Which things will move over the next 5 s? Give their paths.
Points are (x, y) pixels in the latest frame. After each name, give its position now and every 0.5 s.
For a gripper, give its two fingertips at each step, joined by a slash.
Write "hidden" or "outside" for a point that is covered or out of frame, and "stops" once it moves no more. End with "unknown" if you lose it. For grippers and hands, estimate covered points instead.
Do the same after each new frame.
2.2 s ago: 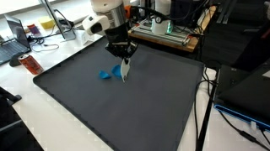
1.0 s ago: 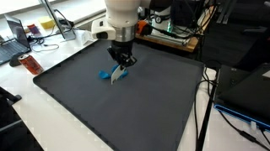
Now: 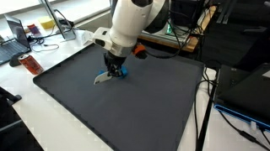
white dough scraper: (103, 78) (100, 76) (102, 74) (106, 71) (108, 67) (108, 65) (106, 66) (104, 67) (105, 68) (108, 66) (111, 65)
gripper: (109, 74)/(109, 75) (106, 73)/(106, 74) (107, 72)/(108, 72) (113, 69)/(114, 70) (115, 61)/(115, 62) (114, 63)/(115, 64) (112, 63)/(112, 64) (107, 63)/(108, 64) (108, 63)/(108, 63) (109, 63)/(110, 63) (111, 59)/(111, 59)

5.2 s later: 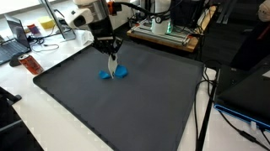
white dough scraper: (113, 65) (115, 61) (116, 61) (117, 61) (117, 62) (115, 65) (113, 66) (112, 66) (111, 63) (111, 60) (112, 57)

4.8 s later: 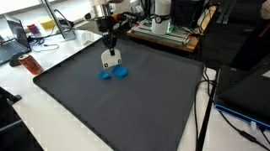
white dough scraper: (111, 58) (113, 54) (115, 52) (117, 49) (118, 52) (120, 56) (121, 61) (121, 64) (121, 66) stops
gripper: (113, 55)/(113, 55) (114, 51)/(114, 51) (118, 46)/(118, 46) (118, 46)/(118, 46) (120, 49)/(120, 49) (121, 52)/(121, 53) (122, 57)/(122, 58) (122, 61)/(122, 61) (122, 62)/(123, 62) stops

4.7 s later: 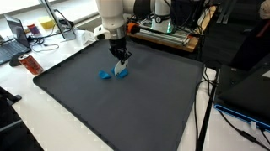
white dough scraper: (121, 67) (121, 68) (121, 67) (120, 67) (119, 64) (118, 59) (116, 52) (114, 45) (114, 40) (113, 38) (112, 44)
blue dough piece: (119, 70) (118, 70) (118, 70) (117, 70) (116, 68) (114, 64) stops
gripper: (122, 63)/(122, 64) (122, 64)/(123, 65) (122, 64)/(123, 64) (120, 63)/(121, 63) (119, 60)/(120, 61) (118, 55)/(119, 56) (116, 48)/(116, 48) (115, 40)/(116, 40) (116, 34)/(116, 34) (115, 35)/(115, 36) (113, 42)/(113, 42)

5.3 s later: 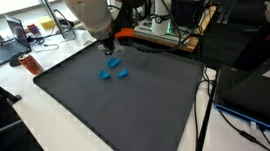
white dough scraper: (111, 49) hidden hidden hidden hidden (108, 59) (107, 52) (108, 48) (111, 46) (116, 45) (119, 45)
gripper: (112, 47)/(112, 48) (111, 54)/(111, 54) (113, 54)/(113, 55) (115, 55)/(115, 56) (115, 58)/(115, 59) (112, 58)/(112, 59) (109, 50)/(109, 50) (110, 44)/(110, 45) (113, 42)/(114, 43) (118, 40)/(118, 40) (120, 41)/(120, 41)

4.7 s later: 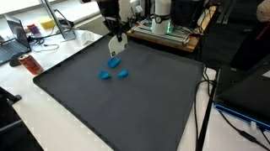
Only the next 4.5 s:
white dough scraper: (118, 45) (119, 45) (121, 46) (123, 44) (121, 46) (117, 51) (116, 56) (115, 58) (113, 59) (112, 57)
gripper: (119, 41)/(120, 41) (120, 41)/(120, 41) (122, 42)/(122, 42) (123, 40)/(124, 39) (120, 40)/(121, 40) (115, 47)/(115, 46) (112, 51)/(113, 51) (113, 55)/(114, 54) (111, 54)/(112, 54) (110, 53)/(111, 53)

